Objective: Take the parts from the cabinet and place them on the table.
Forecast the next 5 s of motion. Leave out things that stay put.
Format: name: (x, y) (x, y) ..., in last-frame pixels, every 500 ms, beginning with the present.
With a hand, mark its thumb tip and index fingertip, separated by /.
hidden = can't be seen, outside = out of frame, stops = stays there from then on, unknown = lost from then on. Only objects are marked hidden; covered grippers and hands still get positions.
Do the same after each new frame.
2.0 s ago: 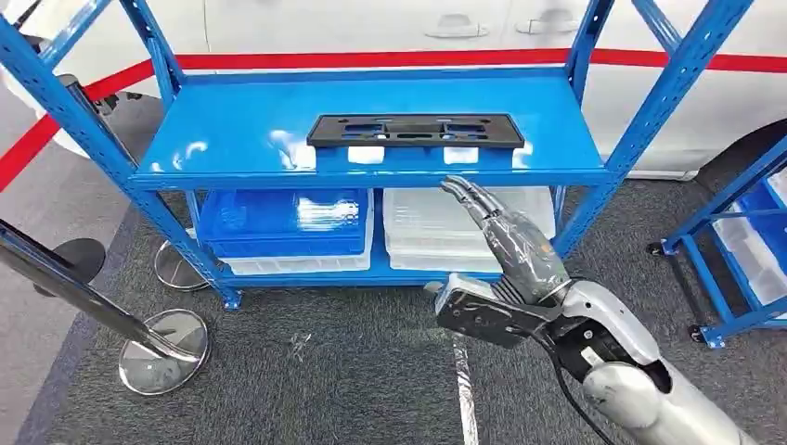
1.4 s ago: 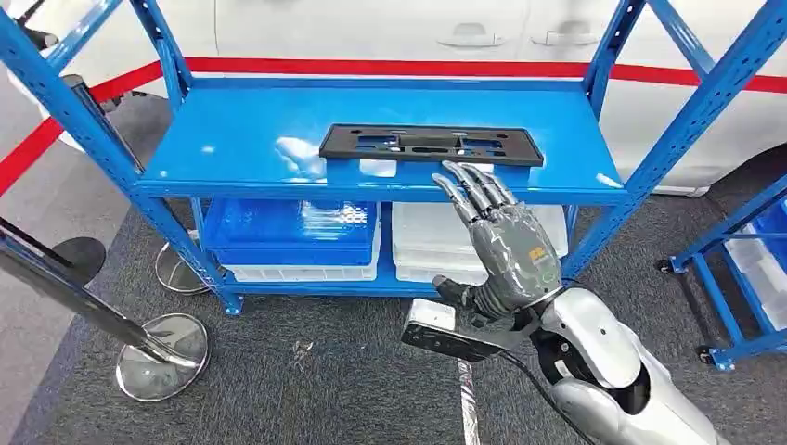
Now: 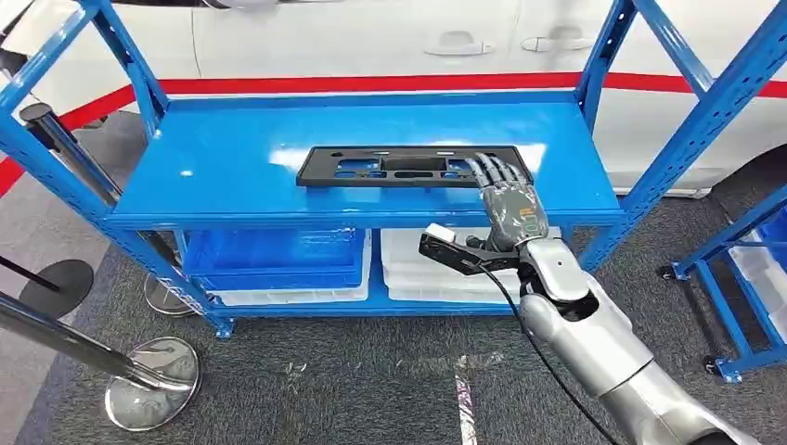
black plastic license plate holder: (414, 166) (423, 177) (432, 189) (439, 200) (441, 212) (445, 223) (453, 231) (445, 211) (434, 169) (434, 156) (427, 156)
right robot hand: (469, 241)/(467, 161) (465, 244)/(462, 166) (461, 246)/(457, 172) (458, 249)/(452, 179) (455, 251)/(450, 194) (454, 252)/(449, 209) (457, 250)/(453, 221) (456, 237)/(453, 205) (466, 219)/(461, 176) (483, 227)/(475, 172) (487, 241)/(476, 179)

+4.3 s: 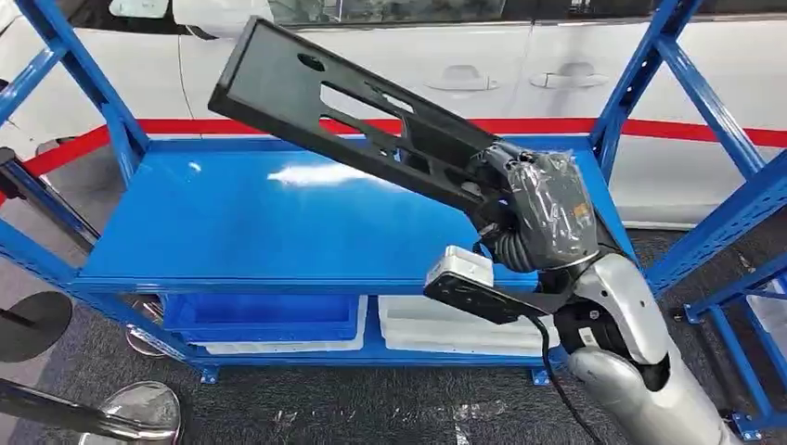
black plastic license plate holder: (437, 156) (430, 156) (424, 152) (421, 148) (422, 148) (425, 149) (427, 151) (424, 148) (422, 146) (421, 143) (424, 137)
right robot hand: (482, 221)/(475, 170) (486, 235)/(476, 177) (486, 237)/(475, 174) (482, 230)/(471, 166) (475, 222)/(467, 162) (476, 220)/(465, 162) (472, 218)/(461, 166) (468, 212)/(458, 160) (465, 208)/(457, 157) (463, 206)/(456, 154) (465, 201)/(459, 149)

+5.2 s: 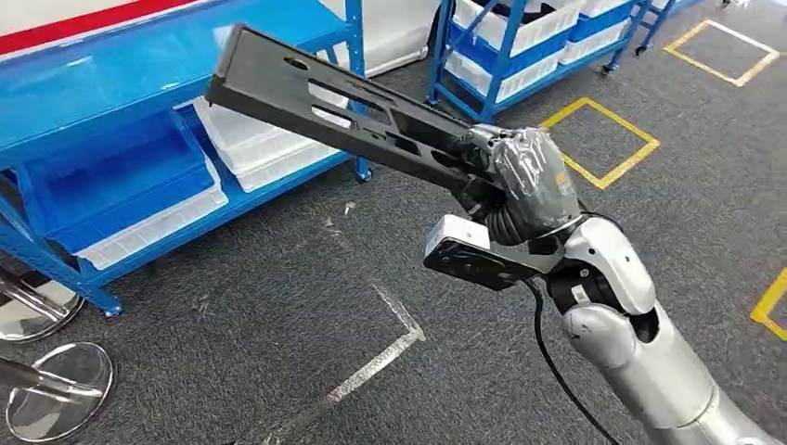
right robot hand: (469, 198)/(462, 145) (469, 198)/(462, 146) (471, 195)/(464, 145) (470, 195)/(463, 147) (469, 194)/(460, 147) (467, 191)/(459, 144) (466, 188)/(459, 141) stops

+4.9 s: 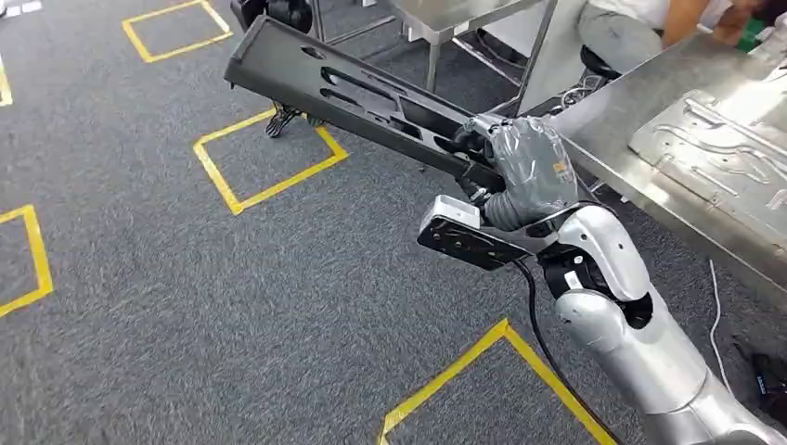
right robot hand: (465, 183)/(457, 134) (464, 177)/(457, 128) (461, 183)/(455, 136) (462, 176)/(456, 128) (467, 171)/(461, 123) (472, 169)/(466, 121) (470, 168)/(464, 121) (466, 168)/(460, 122) (459, 173)/(451, 126) (458, 177)/(450, 129) (455, 181)/(446, 132)

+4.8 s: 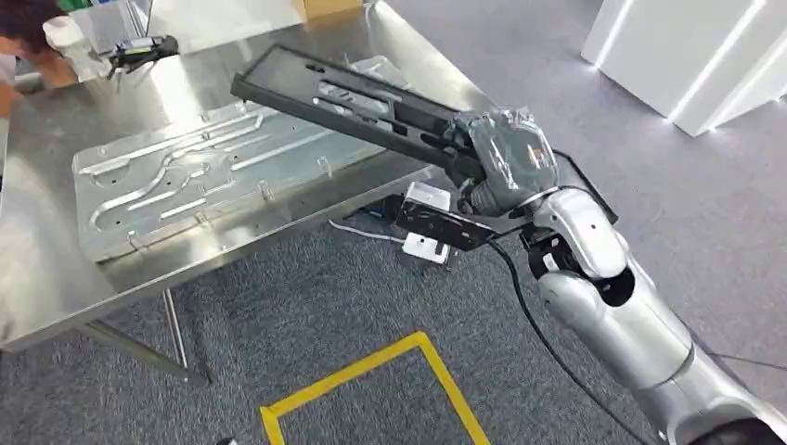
black plastic license plate holder: (424, 123) (419, 128) (414, 131) (408, 130) (407, 136) (418, 137) (446, 141) (471, 158) (481, 183) (467, 183) (453, 173)
right robot hand: (456, 179)/(448, 130) (452, 182)/(443, 134) (448, 183)/(438, 135) (443, 183)/(433, 134) (441, 187)/(432, 138) (448, 183)/(438, 139) (468, 176)/(459, 139) (487, 177)/(477, 141) (497, 185)/(487, 144) (497, 191)/(492, 145) (489, 191)/(487, 132)

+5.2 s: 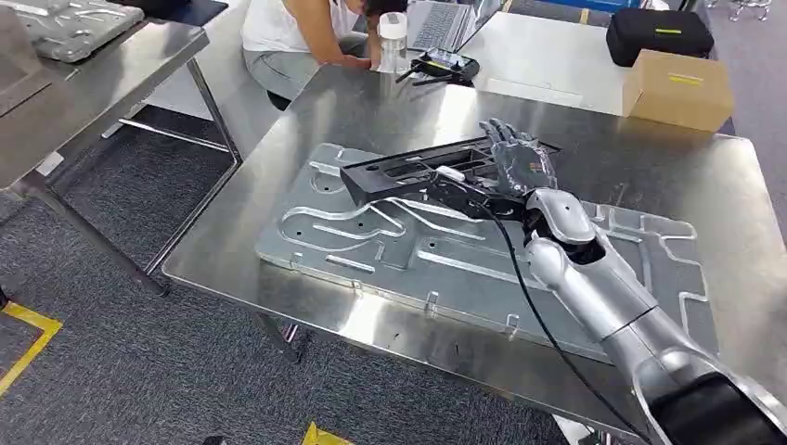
black plastic license plate holder: (451, 168) (441, 143) (445, 119) (459, 98) (519, 91) (580, 89) (644, 106) (708, 123) (763, 139) (780, 151) hidden
right robot hand: (481, 188)/(481, 123) (478, 213)/(489, 133) (470, 261)/(474, 176) (463, 302)/(465, 218) (458, 310)/(482, 253) (455, 317)/(496, 280) outside outside outside outside outside

